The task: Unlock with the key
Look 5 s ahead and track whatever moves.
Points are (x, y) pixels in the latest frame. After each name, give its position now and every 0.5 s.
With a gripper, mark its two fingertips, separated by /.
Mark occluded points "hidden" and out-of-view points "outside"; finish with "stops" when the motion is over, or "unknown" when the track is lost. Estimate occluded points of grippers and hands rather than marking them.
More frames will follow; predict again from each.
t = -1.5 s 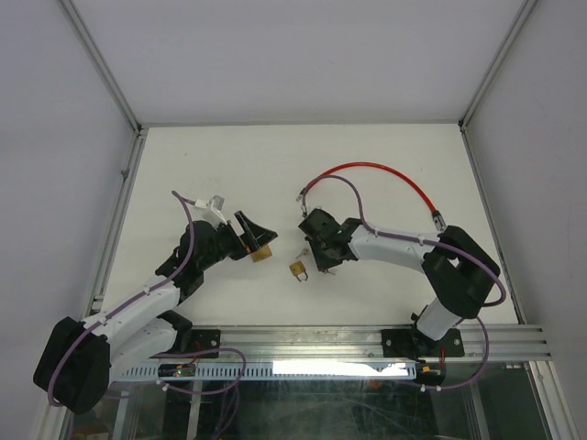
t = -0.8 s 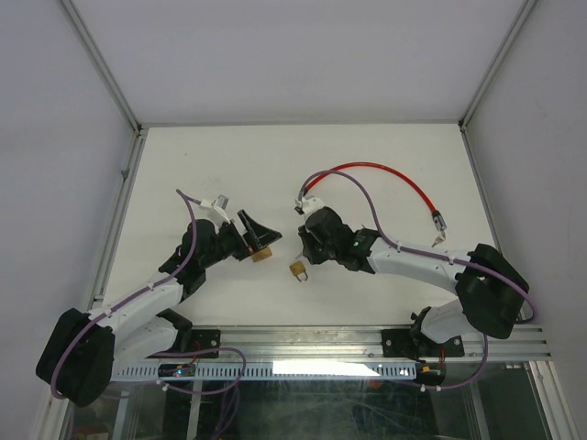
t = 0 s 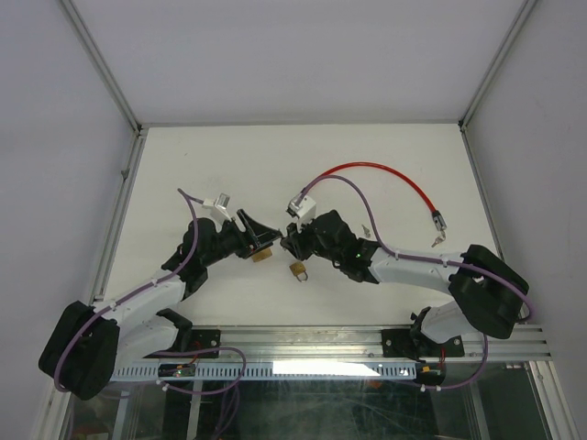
silver keys on a ring: (282, 238) (277, 239) (272, 240) (272, 233) (273, 230) (273, 230) (272, 230) (273, 231) (276, 231) (279, 232) (284, 232)
robot's left gripper: (271, 240)/(280, 232) (274, 229)/(278, 227) (272, 229)/(273, 229) (270, 214)/(271, 215) (273, 210)/(274, 210) (274, 212)/(274, 212) (274, 212)/(274, 212) (274, 212)/(275, 212) (264, 209)/(273, 213) (259, 214)/(272, 214) (256, 224)/(272, 219)
robot's right gripper: (282, 242)/(285, 239) (272, 247)/(274, 243) (271, 245)/(273, 241) (276, 232)/(282, 224) (273, 230)/(276, 221) (272, 228)/(273, 222) (272, 228)/(272, 225) (272, 226)/(272, 226) (276, 228)/(276, 228) (279, 228)/(279, 228) (282, 228)/(282, 228)

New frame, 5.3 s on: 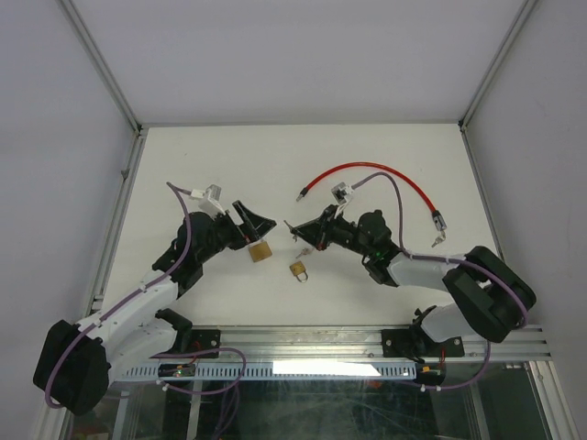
silver keys on a ring: (292, 231) (321, 219) (335, 215) (349, 214) (354, 213) (353, 215) (350, 217) (348, 218) (347, 218) (346, 218) (329, 224)
robot's left gripper: (255, 230)/(274, 222) (277, 251)/(302, 245) (287, 249)/(316, 249) (306, 219)/(328, 233) (308, 224)/(326, 239) (298, 251)/(326, 258) (285, 263)/(316, 266) (264, 249)/(294, 244) (245, 253)/(273, 244) (249, 254)/(266, 249) (250, 248)/(266, 240)
robot's right gripper: (292, 229)/(292, 229) (322, 219)/(322, 219) (335, 215)/(335, 215) (351, 214)/(351, 214) (355, 214)/(355, 214) (354, 215)/(354, 215) (352, 217)/(352, 217) (350, 217)/(350, 217) (349, 217)/(349, 217) (347, 218)/(347, 218) (341, 217)/(341, 217)

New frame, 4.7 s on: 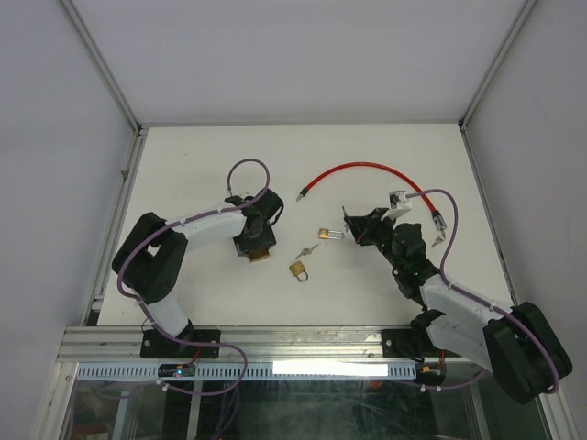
large brass padlock with long shackle: (257, 247) (254, 233) (253, 222) (256, 222) (259, 222) (259, 223) (258, 224) (262, 225) (267, 226) (270, 223) (273, 222)
silver keys on a ring: (346, 218) (314, 229) (285, 240) (280, 243) (277, 244) (276, 244) (275, 244) (277, 245) stops
robot's left gripper: (249, 254)/(266, 248) (248, 235)/(262, 225) (248, 228)/(261, 215) (254, 229)/(267, 217) (257, 230)/(270, 217) (257, 231)/(269, 219) (256, 231)/(268, 219) (257, 231)/(270, 219) (263, 236)/(276, 224) (267, 236)/(279, 225) (273, 231)/(284, 224)
robot's right gripper: (347, 217)/(347, 217) (316, 223)/(316, 223) (284, 240)/(284, 240) (277, 245)/(277, 245) (275, 243)/(275, 243) (274, 244)/(274, 244) (275, 242)/(275, 242) (275, 242)/(275, 242) (277, 242)/(277, 242) (279, 240)/(279, 240) (282, 239)/(282, 239)

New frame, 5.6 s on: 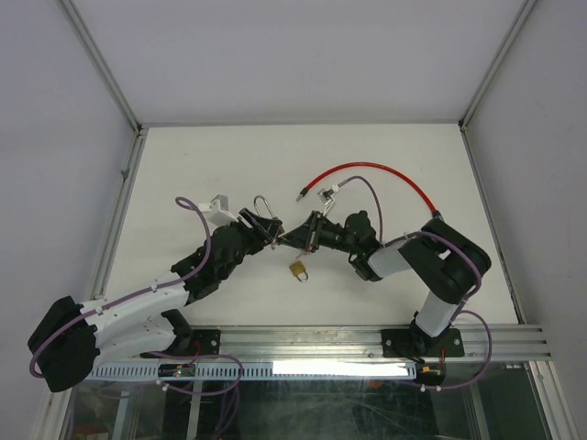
large brass padlock with long shackle: (271, 221) (269, 223) (271, 235) (281, 271) (282, 274) (281, 274) (274, 268) (257, 250) stops
small brass padlock: (299, 270) (299, 270) (299, 270) (327, 271) (338, 273) stops
silver keys on a ring: (277, 242) (275, 243) (284, 237) (288, 253) (288, 254) hidden hidden (282, 257) stops
robot's left gripper: (268, 229)/(280, 222) (265, 234)/(277, 224) (267, 233)/(280, 220) (252, 234)/(265, 219) (260, 254)/(285, 243) (265, 281)/(297, 280) (248, 278)/(280, 274) (223, 258)/(253, 245) (219, 257)/(238, 235) (228, 257)/(242, 234) (234, 261)/(246, 238)
robot's right gripper: (277, 238)/(277, 238) (276, 239)/(276, 239) (277, 226)/(277, 226) (276, 233)/(276, 233) (288, 236)/(294, 235) (307, 236)/(329, 230) (308, 238)/(330, 231) (297, 239)/(317, 229) (269, 256)/(282, 233) (265, 262)/(270, 236) (265, 260)/(268, 246)

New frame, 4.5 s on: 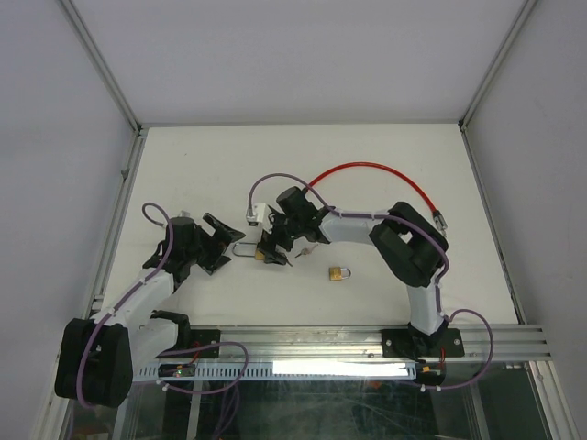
large brass padlock with long shackle: (256, 250) (256, 253) (257, 250) (255, 253) (257, 248) (257, 226) (257, 212) (256, 215) (254, 214) (250, 210) (247, 211)
silver keys on a ring: (283, 258) (283, 259) (274, 266) (269, 272) (268, 269) (267, 246) (271, 236) (273, 237) (269, 236) (266, 232) (265, 231)
robot's left gripper: (228, 257)/(242, 234) (234, 261)/(246, 238) (247, 265)/(256, 243) (254, 262)/(260, 247) (261, 254)/(261, 252) (259, 227)/(260, 226) (259, 215)/(260, 215) (258, 218)/(259, 218) (257, 216)/(257, 217) (253, 212)/(254, 213) (248, 212)/(249, 212)
robot's right gripper: (265, 261)/(269, 236) (265, 261)/(268, 246) (264, 259)/(274, 251) (259, 266)/(269, 258) (259, 259)/(270, 254) (269, 237)/(282, 229) (269, 237)/(276, 230) (270, 234)/(271, 233) (267, 233)/(267, 233) (264, 228)/(264, 228) (267, 238)/(275, 222)

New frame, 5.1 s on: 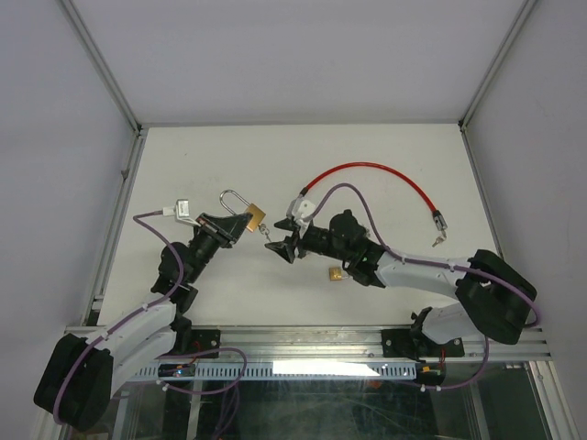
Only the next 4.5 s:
large brass padlock with long shackle: (247, 211) (248, 214) (248, 215) (248, 215) (251, 215) (258, 217) (264, 224) stops
silver keys on a ring: (265, 231) (265, 232) (265, 232) (266, 231) hidden (271, 240) (274, 249) (278, 248) stops
robot's left gripper: (248, 213)/(249, 212) (250, 217)/(251, 217) (250, 218)/(251, 217) (250, 218)/(251, 217) (252, 214)/(253, 213) (260, 219)/(262, 220) (268, 228)/(270, 229) (270, 226)/(271, 227) stops
robot's right gripper: (265, 243)/(273, 225) (262, 241)/(268, 226) (259, 237)/(263, 228) (259, 232)/(260, 229) (260, 226)/(261, 224) (268, 241)/(280, 223) (277, 230)/(291, 214) (278, 238)/(282, 225) (275, 241)/(276, 233) (273, 236)/(273, 235)

